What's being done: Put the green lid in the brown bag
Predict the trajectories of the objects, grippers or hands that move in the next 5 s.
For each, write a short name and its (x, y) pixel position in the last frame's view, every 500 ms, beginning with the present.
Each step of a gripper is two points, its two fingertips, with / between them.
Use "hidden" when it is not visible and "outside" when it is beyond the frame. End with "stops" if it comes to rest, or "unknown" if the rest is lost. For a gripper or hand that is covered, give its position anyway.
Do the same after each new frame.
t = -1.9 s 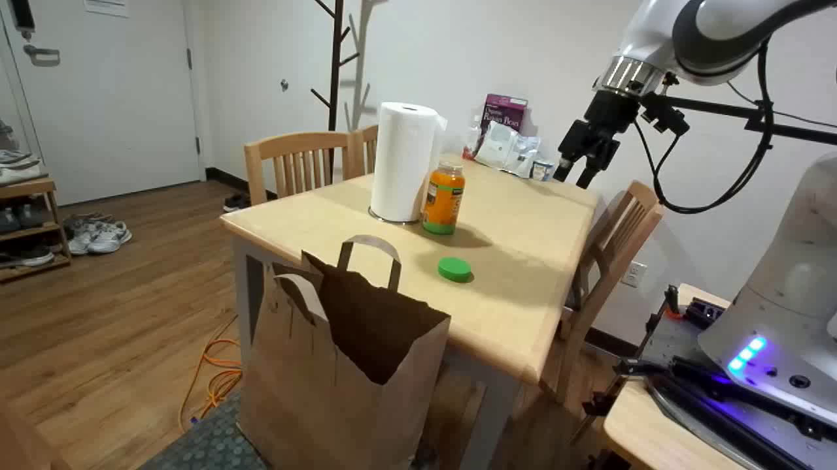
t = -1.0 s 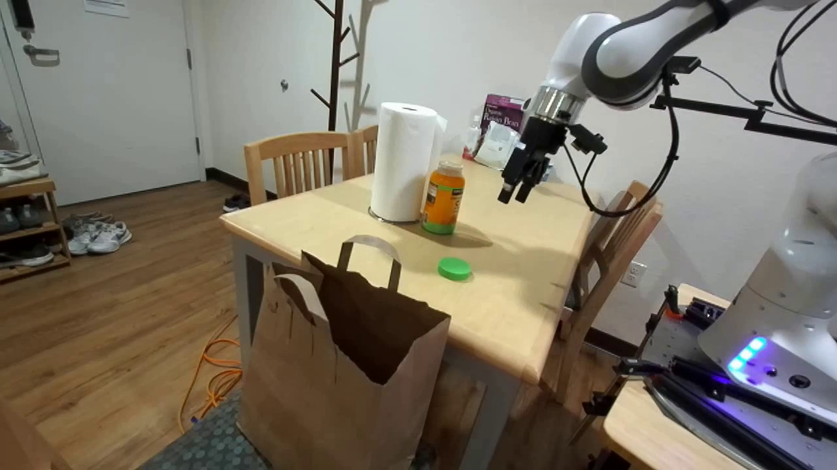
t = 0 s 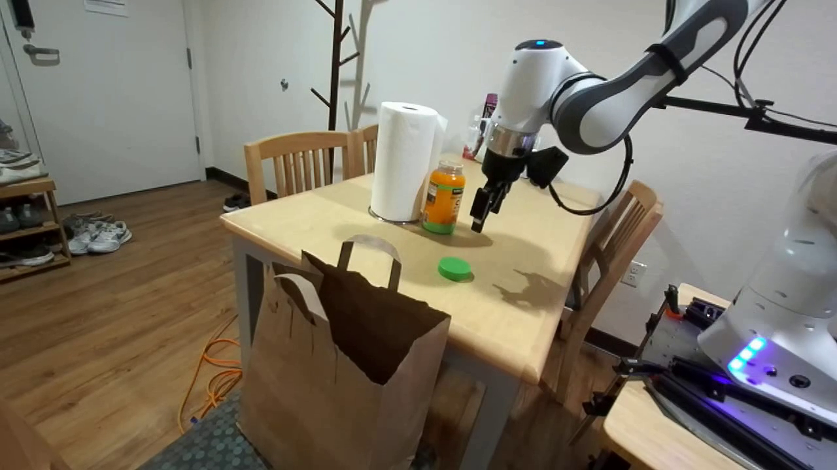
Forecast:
gripper: (493, 212)/(477, 229) (447, 243)/(436, 261) (456, 240)/(443, 257) (468, 252)/(455, 271) (466, 261)/(453, 278) (465, 261)/(453, 279) (462, 259)/(452, 279) (459, 245)/(450, 267) (458, 242)/(449, 263) (457, 247)/(447, 268) (455, 255)/(445, 275)

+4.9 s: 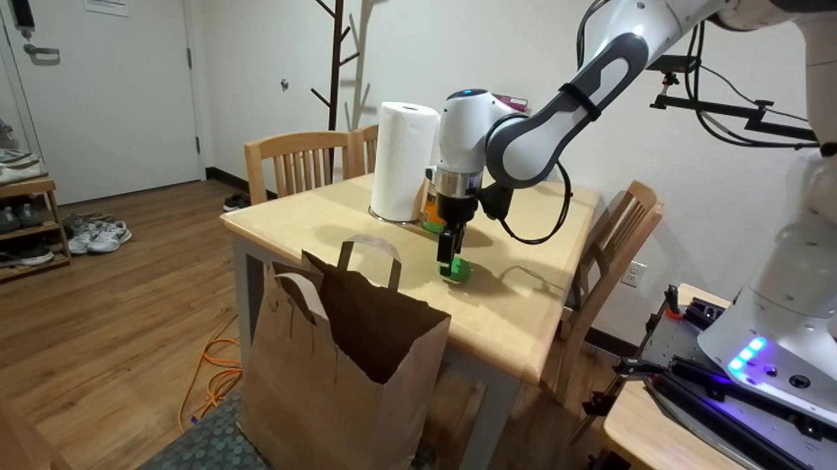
green lid: (455, 269) (449, 260) (443, 252) (403, 208) (394, 201) (355, 208) (336, 253) (343, 299) (361, 324) hidden hidden
gripper: (455, 253)/(445, 274) (455, 261)/(446, 277) (443, 244)/(435, 260) (403, 200)/(397, 219) (393, 192)/(388, 212) (350, 197)/(355, 222) (322, 241)/(343, 270) (330, 289)/(356, 315) (349, 315)/(374, 338) (352, 312)/(384, 340) (319, 258)/(343, 287)

